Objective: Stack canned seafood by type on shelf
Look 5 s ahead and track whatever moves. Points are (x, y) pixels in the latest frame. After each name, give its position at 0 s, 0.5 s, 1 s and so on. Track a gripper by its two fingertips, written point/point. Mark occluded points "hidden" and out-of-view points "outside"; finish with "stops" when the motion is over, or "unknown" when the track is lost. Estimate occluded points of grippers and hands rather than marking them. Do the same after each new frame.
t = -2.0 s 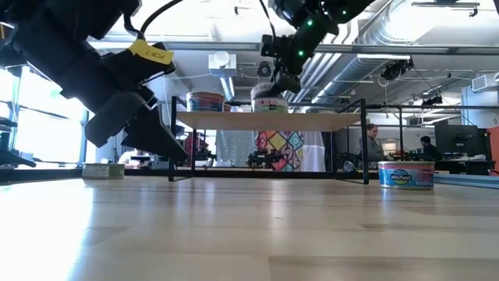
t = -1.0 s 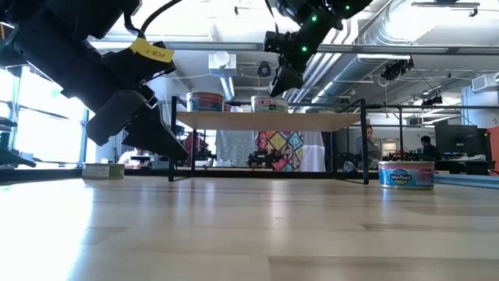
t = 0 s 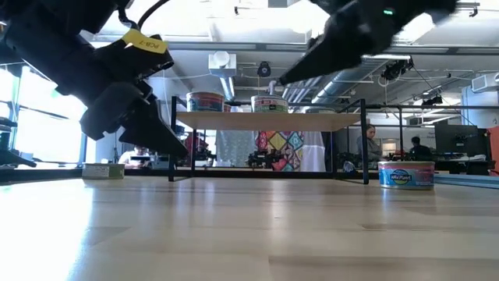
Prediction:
robot's left gripper: (186, 155)/(186, 155) (181, 159)/(181, 159) (109, 128)/(109, 128) (46, 108)/(46, 108) outside outside outside outside outside (133, 135)/(133, 135) (122, 141)/(122, 141)
robot's right gripper: (286, 81)/(281, 84) (318, 72)/(310, 87) (318, 73)/(310, 87) (310, 93)/(303, 104) (308, 104)/(301, 113) (306, 104)/(300, 113) (307, 106)/(300, 113) (310, 111)/(303, 117) (348, 86)/(339, 93) (382, 83)/(370, 96) (375, 118)/(367, 125)

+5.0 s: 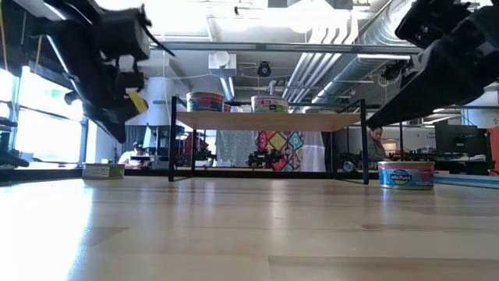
green tuna can: (103, 171) (103, 171) (111, 173) (119, 175) (159, 181) (222, 186) (243, 187) (245, 187) (248, 187) (252, 187) (263, 186)
robot's left gripper: (122, 141)/(122, 141) (104, 148)/(104, 148) (94, 171)/(94, 171) (91, 177)/(91, 177) (140, 161)/(140, 161) (270, 120)/(270, 120) (210, 117)/(210, 117) (199, 167)/(199, 167) (178, 163)/(178, 163) (222, 138)/(222, 138) (224, 117)/(224, 117)
robot's right gripper: (375, 118)/(367, 125) (371, 121)/(362, 126) (369, 116)/(360, 122) (368, 88)/(352, 101) (369, 77)/(349, 91) (361, 72)/(338, 83) (327, 182)/(310, 177) (294, 205)/(277, 194) (372, 186)/(308, 179) (290, 174)/(270, 155) (279, 184)/(277, 183)

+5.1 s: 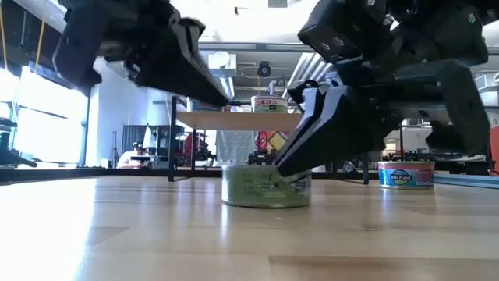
green tuna can: (266, 186) (263, 174) (260, 162) (258, 156) (252, 155) (256, 148) (284, 120) (322, 81) (323, 105) stops
robot's left gripper: (228, 104)/(228, 104) (238, 90)/(224, 104) (245, 142)/(236, 171) (245, 159)/(243, 171) (229, 170)/(227, 181) (232, 166)/(229, 177) (221, 182)/(218, 198) (224, 182)/(224, 194) stops
robot's right gripper: (281, 171)/(280, 171) (260, 125)/(260, 125) (252, 120)/(252, 120) (251, 95)/(247, 103) (280, 121)/(266, 115) (264, 134)/(259, 131) (320, 51)/(316, 51) (325, 77)/(326, 71) (326, 104)/(326, 95) (328, 102)/(332, 92) (311, 80)/(317, 79)

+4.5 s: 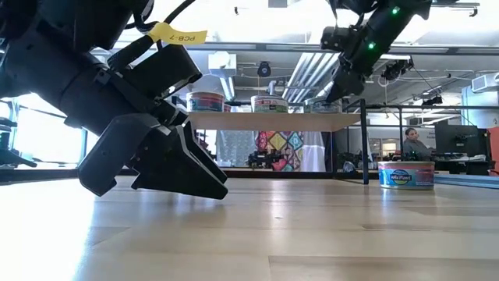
blue and pink salmon can: (406, 176) (406, 176) (406, 176) (406, 176) (406, 176) (400, 176) (387, 178) (361, 179) (333, 179) (290, 179) (208, 178)
robot's left gripper: (224, 181)/(224, 194) (224, 181)/(225, 193) (246, 131)/(251, 130) (215, 81)/(219, 80) (228, 133)/(233, 135) (233, 135)/(238, 137) (235, 133)/(240, 134) (243, 130)/(249, 130) (254, 105)/(254, 97) (266, 134)/(270, 128) (233, 85)/(229, 76)
robot's right gripper: (328, 102)/(332, 92) (311, 80)/(317, 79) (307, 103)/(310, 115) (308, 91)/(298, 98) (400, 141)/(398, 135) (388, 160)/(382, 159) (407, 128)/(386, 134) (425, 166)/(415, 161) (382, 111)/(355, 125) (357, 170)/(353, 167) (249, 174)/(241, 173)

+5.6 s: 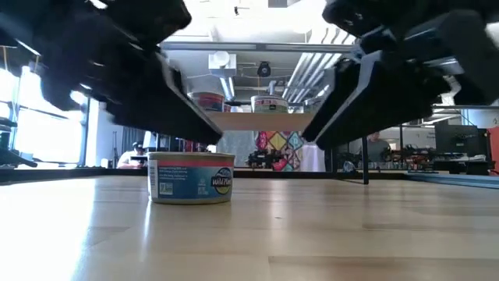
blue and pink salmon can: (191, 178) (172, 178) (138, 176) (144, 176) (160, 173) (181, 162) (179, 180) (181, 180) (177, 178) (182, 153) (189, 122)
robot's left gripper: (222, 137)/(219, 140) (192, 156)/(186, 164) (151, 144)/(145, 153) (156, 168)/(154, 175) (160, 156)/(159, 156) (185, 87)/(185, 87) (206, 100)/(205, 101) (213, 142)/(189, 165) (187, 166)/(179, 179) (172, 159)/(172, 160) (180, 102)/(180, 102)
robot's right gripper: (316, 146)/(304, 139) (331, 155)/(324, 150) (330, 154)/(323, 148) (329, 152)/(321, 146) stops

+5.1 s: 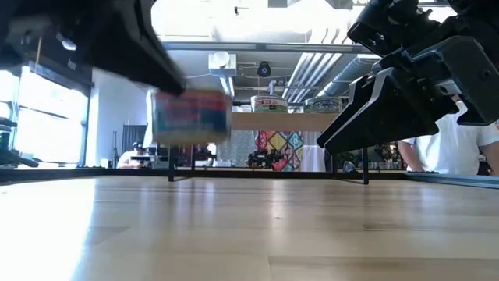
blue and pink salmon can: (191, 116) (201, 90) (210, 64) (220, 73) (230, 92) (239, 107) stops
robot's left gripper: (186, 87)/(186, 87) (205, 22)/(205, 22) (210, 29)/(210, 29) (219, 59)/(219, 59) (237, 54)/(237, 54) (240, 100)/(239, 105) (239, 107)/(239, 107) (240, 99)/(240, 99) (237, 96)/(237, 96) (235, 79)/(235, 79) (242, 85)/(241, 88)

